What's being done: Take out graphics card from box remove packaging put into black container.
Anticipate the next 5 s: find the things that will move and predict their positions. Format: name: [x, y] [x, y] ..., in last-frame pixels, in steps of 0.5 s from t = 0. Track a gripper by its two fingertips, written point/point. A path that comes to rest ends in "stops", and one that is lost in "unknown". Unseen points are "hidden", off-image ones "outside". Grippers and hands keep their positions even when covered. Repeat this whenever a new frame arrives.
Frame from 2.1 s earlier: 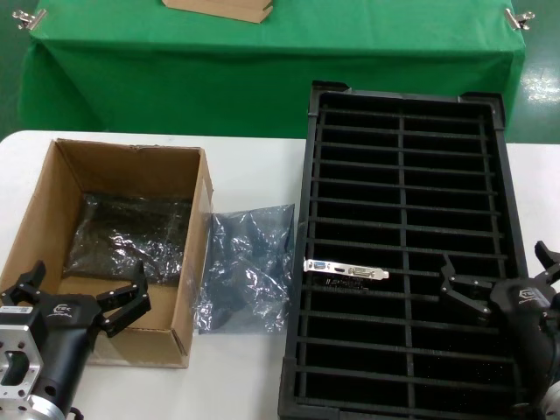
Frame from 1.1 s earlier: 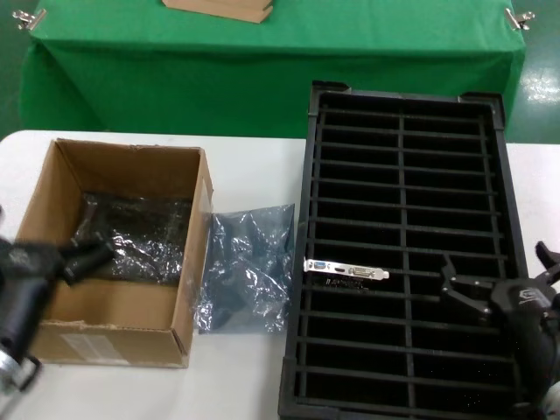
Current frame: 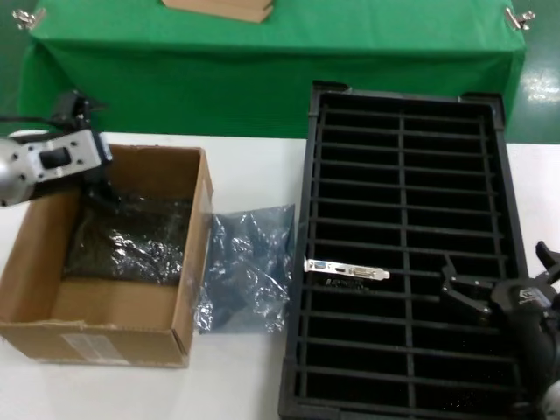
clear anti-static bag: [130, 239] [130, 239] [130, 239] [130, 239] [130, 239] [131, 234] [133, 229] [136, 222] [139, 219] [141, 216] [138, 195]
graphics card: [133, 236] [133, 236] [133, 236] [133, 236] [133, 236] [135, 232] [137, 229] [140, 223] [143, 220] [145, 218] [142, 196]
robot's left gripper: [104, 111]/[130, 192] [134, 154]/[134, 233] [128, 197]/[119, 274] [127, 206]/[121, 281] [115, 205]/[110, 278] [103, 207]/[103, 279] [106, 202]/[111, 258] [121, 208]/[124, 238] [126, 213]/[128, 225] [126, 206]/[128, 210] [107, 185]/[109, 189]

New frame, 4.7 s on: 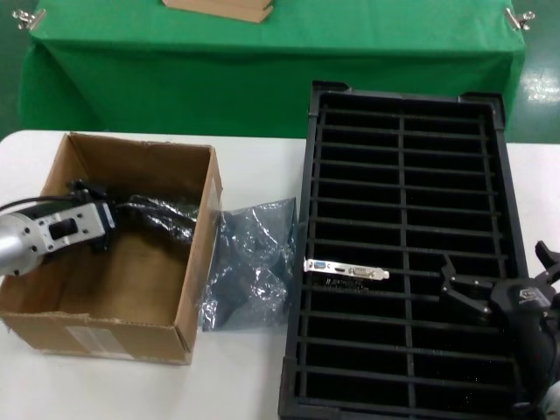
clear anti-static bag: [140, 213] [137, 182] [134, 157] [134, 157] [134, 157] [135, 157] [139, 156] [146, 156] [152, 160] [151, 151] [151, 141]
graphics card: [143, 215] [141, 184] [138, 158] [139, 159] [140, 159] [140, 160] [144, 159] [152, 160] [158, 165] [157, 156] [155, 146]
robot's left gripper: [123, 200]/[124, 204] [89, 172]/[92, 176] [81, 143]/[85, 148] [82, 139]/[86, 144] [99, 143]/[103, 148] [81, 142]/[85, 147] [88, 140]/[91, 145] [107, 145]/[111, 150] [122, 150]/[125, 155] [121, 139]/[125, 145] [117, 128]/[120, 133]
robot's right gripper: [445, 259]/[536, 247] [445, 259]/[536, 247] [436, 245]/[527, 229] [331, 189]/[400, 146] [239, 211]/[283, 154] [215, 187]/[246, 138] [194, 164]/[207, 141] [188, 164]/[192, 155] [190, 170]/[192, 165] [196, 179]/[203, 166] [200, 182]/[212, 161]

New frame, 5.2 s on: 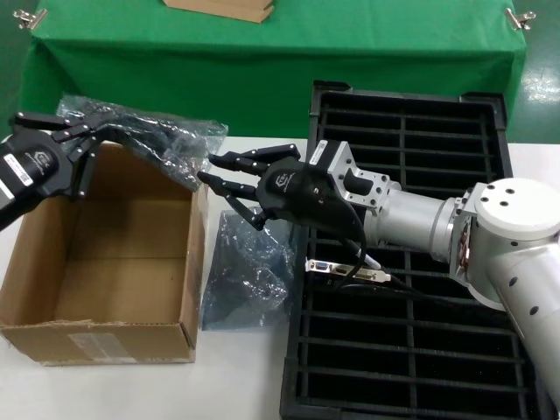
clear anti-static bag: [150, 137] [159, 150] [171, 160] [175, 158] [178, 154] [179, 156] [179, 159] [173, 145] [164, 114] [137, 101] [131, 69]
graphics card: [155, 143] [165, 156] [175, 166] [180, 166] [183, 164] [186, 165] [189, 166] [184, 154] [188, 123] [204, 127] [277, 147]
robot's left gripper: [105, 120]/[109, 125] [120, 131]/[124, 136] [138, 141]/[141, 145] [141, 129]/[145, 134] [147, 126]/[151, 131] [158, 137]/[162, 142] [149, 143]/[153, 147] [132, 133]/[135, 138] [121, 120]/[125, 124] [81, 89]/[86, 93] [70, 74]/[75, 79]
robot's right gripper: [202, 178]/[211, 162] [201, 167]/[204, 162] [200, 166]/[204, 159] [195, 178]/[208, 156] [194, 190]/[218, 149] [197, 186]/[219, 148] [201, 173]/[210, 157] [210, 163]/[217, 153] [223, 129]/[229, 120] [233, 133]/[238, 123] [300, 159]/[306, 151]

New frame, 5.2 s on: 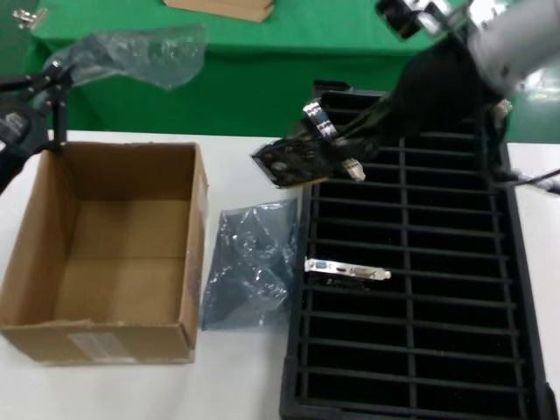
clear anti-static bag: [131, 57] [139, 49] [140, 60] [134, 64] [131, 64] [127, 64] [121, 72] [118, 82] [114, 95] [108, 79] [118, 75]
graphics card: [305, 155] [383, 192] [375, 198] [374, 203] [371, 215] [387, 205] [382, 201] [374, 198] [362, 209] [353, 220] [353, 220]
black slotted container: [409, 258] [409, 258] [409, 258] [409, 258] [409, 258] [412, 255] [410, 247] stops
robot's left gripper: [65, 65]/[70, 69] [68, 69]/[73, 72] [72, 84]/[77, 87] [68, 93]/[74, 96] [65, 90]/[70, 93] [57, 89]/[63, 93] [54, 98]/[59, 101] [53, 110]/[58, 113] [48, 123]/[53, 126] [44, 116]/[50, 118] [74, 87]/[76, 86]
robot's right gripper: [326, 153]/[332, 145] [401, 180]/[404, 171] [389, 190]/[391, 181] [388, 201]/[389, 191] [385, 212]/[386, 202] [402, 195]/[402, 185] [391, 195]/[390, 185] [382, 193]/[380, 183] [373, 191]/[370, 173] [379, 178]/[371, 135] [388, 137]/[391, 68]

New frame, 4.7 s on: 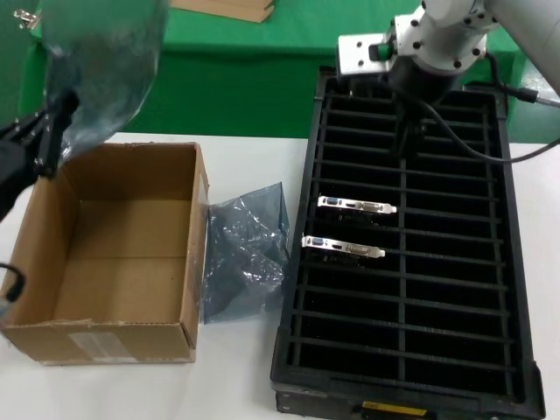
clear anti-static bag: [105, 61] [130, 87] [203, 159] [216, 188] [238, 228] [241, 249] [245, 249] [245, 249] [234, 251] [179, 260] [123, 269]
graphics card: [353, 220] [353, 220] [353, 220] [353, 220] [353, 220] [353, 220] [353, 220] [353, 220] [347, 221] [314, 231] [281, 240]
open cardboard box: [108, 252] [108, 252] [108, 252] [108, 252] [108, 252] [108, 252] [108, 252] [108, 252] [105, 253] [92, 256] [79, 260]
black slotted container: [408, 245] [408, 245] [408, 245] [408, 245] [408, 245] [408, 245] [408, 245] [408, 245] [401, 247] [365, 255] [329, 264]
robot's left gripper: [61, 96]/[65, 97] [112, 135]/[114, 133] [180, 199]/[182, 197] [192, 223]/[195, 221] [198, 252]/[204, 248] [197, 254]/[217, 241] [163, 192]/[197, 167] [45, 48]/[105, 32] [21, 49]/[95, 39] [34, 104]/[115, 99] [42, 156]/[128, 153]
robot's right gripper: [390, 148]/[385, 91] [382, 147]/[389, 71] [398, 173]/[408, 92] [406, 181]/[418, 101] [417, 198]/[431, 120] [429, 213]/[445, 136] [432, 212]/[448, 135] [429, 206]/[446, 129] [373, 236]/[393, 164] [281, 272]/[310, 204] [249, 273]/[297, 212]

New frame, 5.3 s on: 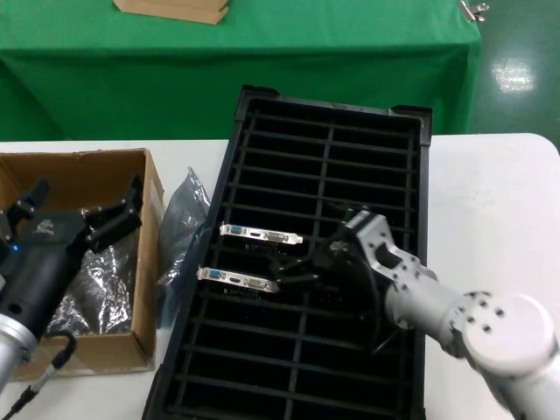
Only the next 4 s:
robot's left gripper: [44, 185]/[133, 183] [45, 230]/[137, 231] [42, 267]/[137, 268] stops
robot's right gripper: [265, 263]/[324, 212] [344, 254]/[419, 224] [444, 262]/[534, 250] stops

